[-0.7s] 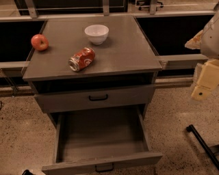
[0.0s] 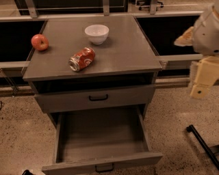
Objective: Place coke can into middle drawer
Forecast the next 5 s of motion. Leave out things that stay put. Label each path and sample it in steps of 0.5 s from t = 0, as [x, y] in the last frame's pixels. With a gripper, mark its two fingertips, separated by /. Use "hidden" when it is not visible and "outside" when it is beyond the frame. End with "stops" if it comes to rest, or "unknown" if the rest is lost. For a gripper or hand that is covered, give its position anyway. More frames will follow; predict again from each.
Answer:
robot gripper: [175, 44]/[195, 100] [153, 42]/[186, 101] [136, 45]/[177, 98] [123, 55]/[169, 96] [115, 61]/[163, 96] [103, 58]/[152, 90] [84, 53]/[133, 78] [69, 50]/[115, 68] [64, 50]/[105, 67] [65, 54]/[98, 69] [69, 59]/[91, 71]

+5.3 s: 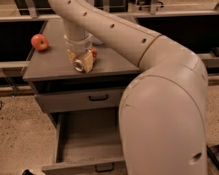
red coke can: [85, 59] [92, 63] [112, 70] [116, 77] [118, 90] [118, 107] [119, 116] [120, 123] [120, 129] [120, 129] [120, 132]
robot gripper: [73, 63]/[87, 72] [78, 65]/[93, 76] [98, 72]/[111, 85] [101, 77]/[114, 92] [103, 89]/[114, 104] [106, 103]/[113, 118] [107, 112]/[112, 127] [109, 118]/[112, 132] [110, 124]/[113, 137] [111, 123]/[112, 138] [112, 124]/[112, 139]

